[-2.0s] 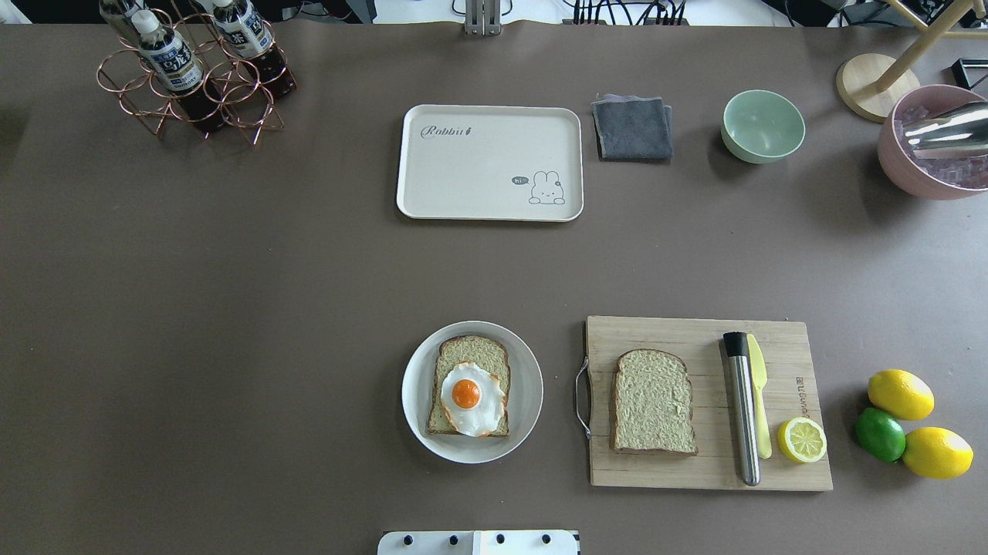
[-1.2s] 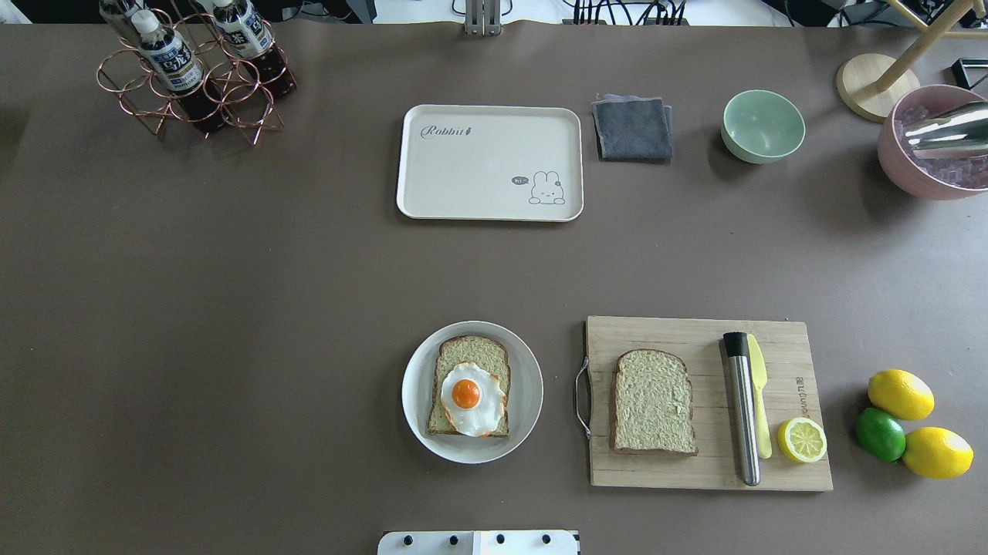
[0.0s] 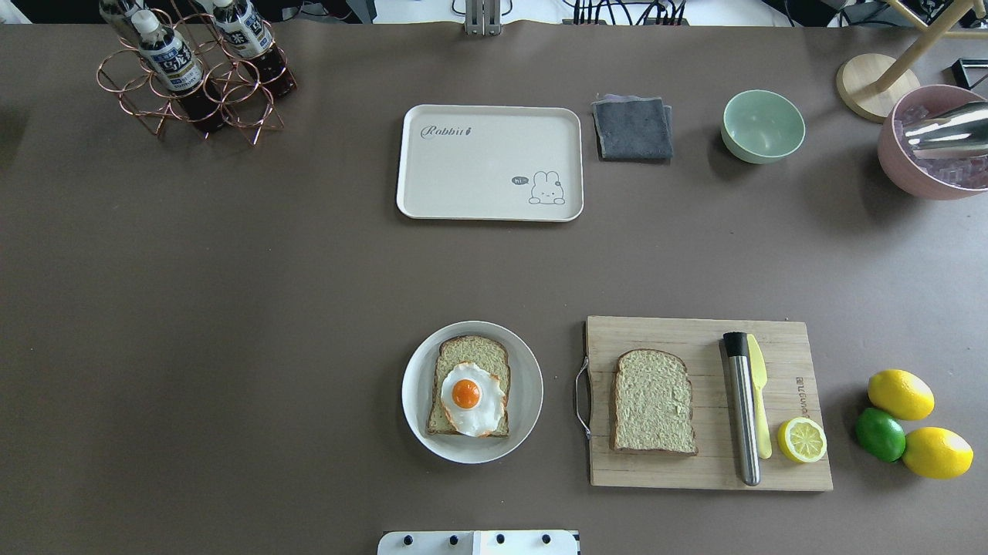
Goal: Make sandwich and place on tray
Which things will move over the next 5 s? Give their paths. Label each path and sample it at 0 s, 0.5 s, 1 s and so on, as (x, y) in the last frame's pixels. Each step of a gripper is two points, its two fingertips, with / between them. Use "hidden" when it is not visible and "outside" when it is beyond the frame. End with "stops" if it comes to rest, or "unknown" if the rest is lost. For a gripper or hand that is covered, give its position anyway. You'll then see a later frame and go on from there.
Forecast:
robot's right gripper: outside outside outside outside outside outside outside outside outside outside (920, 150)/(984, 149)

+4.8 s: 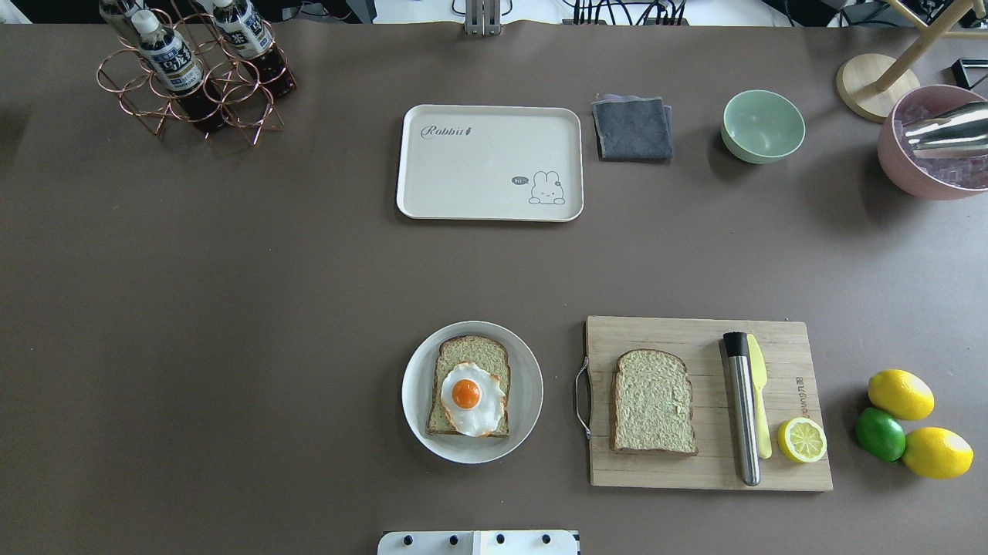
plain bread slice: (655, 402) (655, 402) (655, 402) (655, 402) (655, 402) (655, 402) (655, 402) (655, 402) (655, 402) (651, 402) (625, 392)
robot's left gripper: outside outside outside/(50, 168) (125, 191)/(179, 183) (187, 205)/(241, 196) (199, 212)/(253, 205) stops
robot's right gripper: (960, 148)/outside (890, 157)/(951, 154) (832, 176)/(887, 173) (742, 201)/(802, 207) (677, 272)/(736, 278) (678, 347)/(734, 350) (664, 384)/(719, 385) (654, 390)/(706, 390) (659, 396)/(695, 396) (672, 394)/(677, 394) (650, 380)/(655, 380)

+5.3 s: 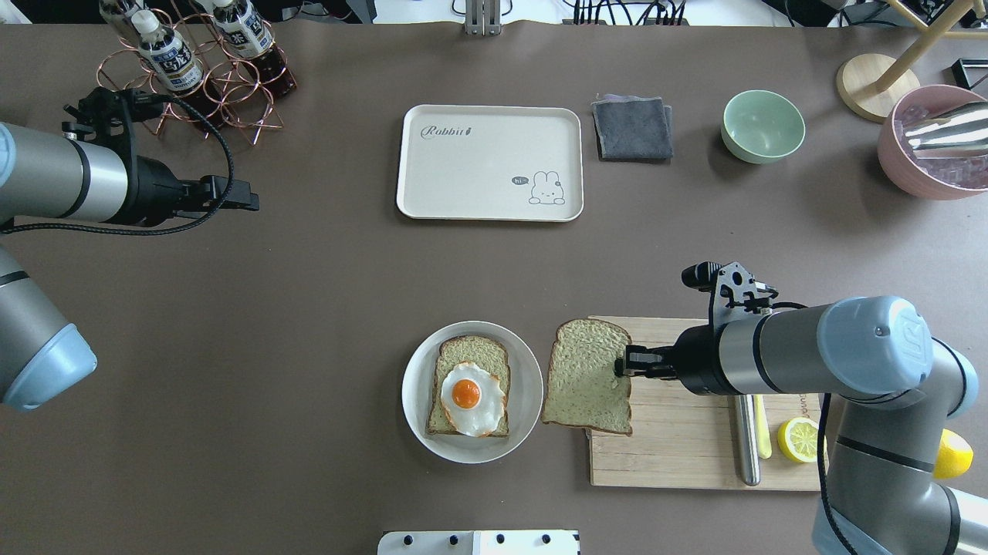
plain bread slice: (588, 376) (545, 366) (512, 370) (480, 375) (471, 384) stops
robot's left gripper: (204, 209)/(258, 202) (204, 210)/(258, 203) (202, 211)/(256, 204) (202, 211)/(256, 204) (203, 211)/(256, 204) (203, 211)/(257, 204) (210, 206)/(264, 200) (245, 212)/(298, 206) (310, 254)/(362, 245) (359, 319)/(408, 312) (385, 365)/(427, 362)
robot's right gripper: (606, 367)/(610, 368) (551, 360)/(555, 361) (508, 363)/(512, 364) (505, 374)/(509, 375) (503, 380)/(508, 381) (500, 380)/(508, 381) (488, 355)/(532, 365) (524, 283)/(580, 303) (618, 219)/(672, 240) (670, 200)/(724, 220) (680, 197)/(734, 217)

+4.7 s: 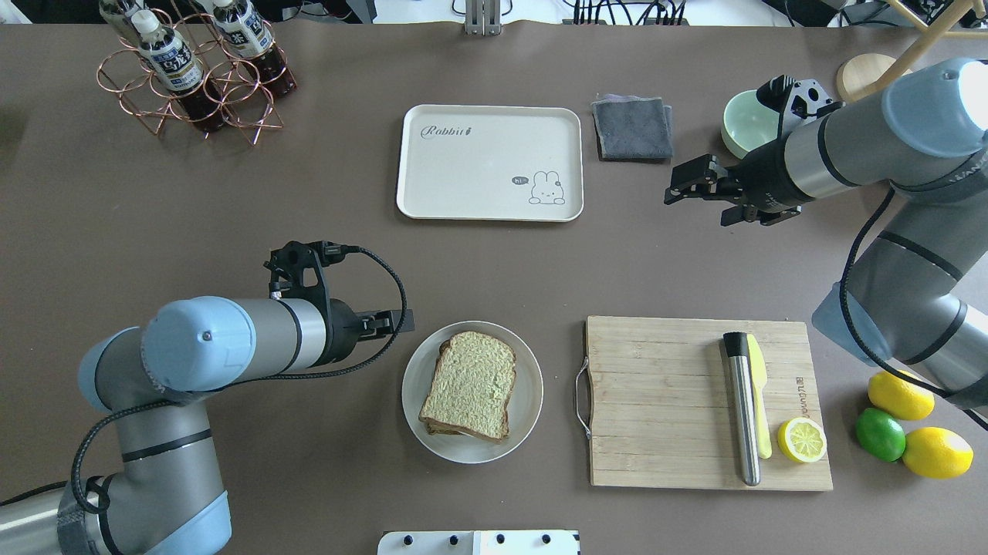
plain bread slice: (469, 385) (469, 385) (469, 385) (469, 385) (473, 385) (477, 384) (482, 383) (495, 373) (497, 319) (497, 253) (497, 192)
round white plate: (472, 392) (472, 392) (472, 392) (472, 392) (475, 392) (479, 392) (483, 390) (496, 381) (498, 327) (497, 262) (495, 201)
bread slice: (469, 387) (469, 387) (469, 387) (469, 387) (472, 387) (476, 387) (480, 386) (492, 376) (494, 324) (493, 261) (492, 202)
robot's left gripper: (372, 342)/(418, 336) (390, 368)/(424, 365) (399, 376)/(419, 375) (399, 381)/(419, 380) (405, 386)/(424, 384) (419, 387)/(421, 387) (425, 385)/(427, 385) (433, 377)/(434, 377) (444, 340)/(446, 340) (439, 273)/(441, 272) (439, 215)/(440, 213)

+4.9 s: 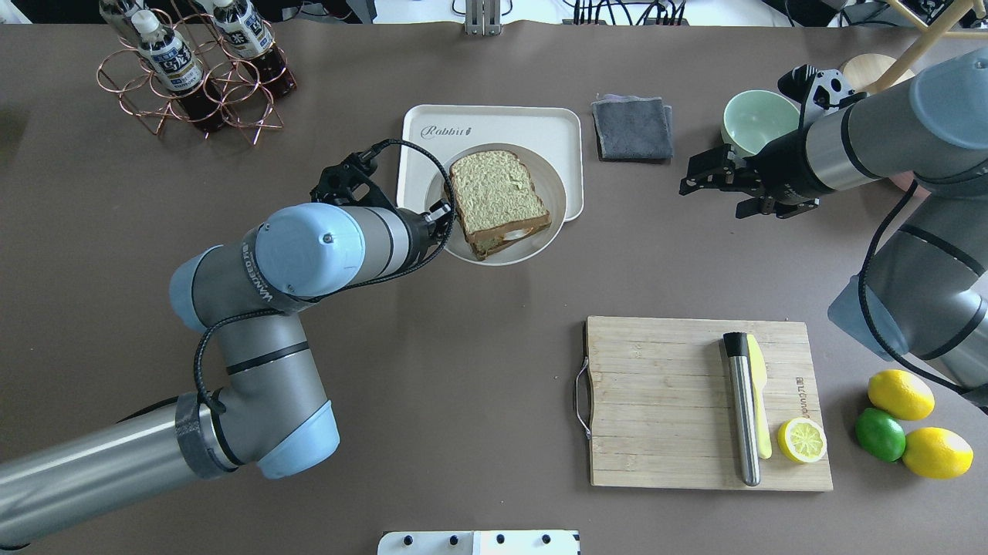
plain bread slice: (497, 196) (493, 165) (490, 134) (491, 141) (492, 146) stops
round white plate: (496, 205) (493, 172) (490, 139) (489, 144) (489, 151) stops
bread slice: (492, 207) (490, 176) (487, 144) (486, 150) (487, 156) stops
fried egg: (500, 211) (497, 179) (493, 146) (494, 152) (494, 158) stops
robot's left gripper: (439, 222)/(440, 221) (444, 181)/(445, 180) (442, 166)/(444, 165) (443, 175)/(444, 174) (443, 180)/(445, 179) (436, 182)/(449, 172) (423, 178)/(467, 146) (374, 192)/(424, 168) (307, 178)/(363, 173) (285, 173)/(342, 168) (239, 181)/(295, 178)
robot's right gripper: (687, 191)/(740, 212) (688, 192)/(741, 214) (687, 192)/(741, 213) (686, 192)/(739, 212) (684, 190)/(738, 212) (683, 190)/(737, 211) (684, 188)/(738, 210) (713, 168)/(766, 193) (785, 141)/(840, 159) (828, 140)/(886, 156) (903, 179)/(965, 182)

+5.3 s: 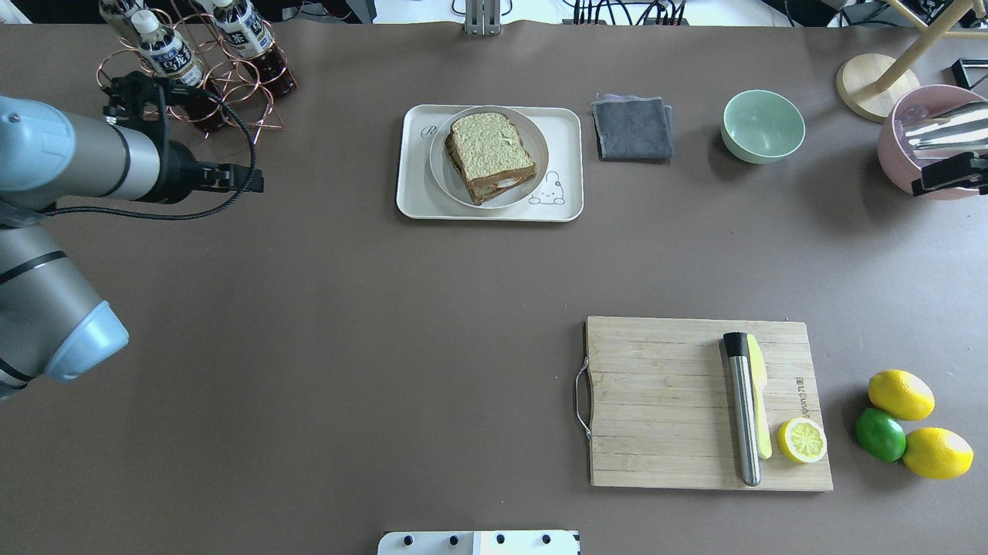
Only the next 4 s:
robot's left gripper: (150, 176)/(205, 185) outside/(26, 160) outside outside outside stops

